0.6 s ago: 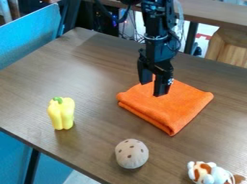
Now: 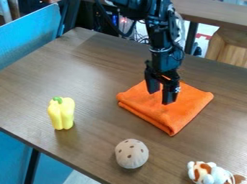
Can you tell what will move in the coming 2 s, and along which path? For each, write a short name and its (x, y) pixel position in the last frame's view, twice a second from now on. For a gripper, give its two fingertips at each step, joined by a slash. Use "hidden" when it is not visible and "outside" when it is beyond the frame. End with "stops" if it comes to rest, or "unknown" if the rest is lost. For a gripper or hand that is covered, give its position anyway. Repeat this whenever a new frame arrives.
folded orange cloth: (165, 103) (164, 100) (149, 101) (99, 89) (78, 90)
black robot gripper: (154, 92)/(169, 103) (150, 94)/(167, 105) (134, 94)/(153, 107) (87, 83)/(104, 94) (66, 85)/(83, 95)

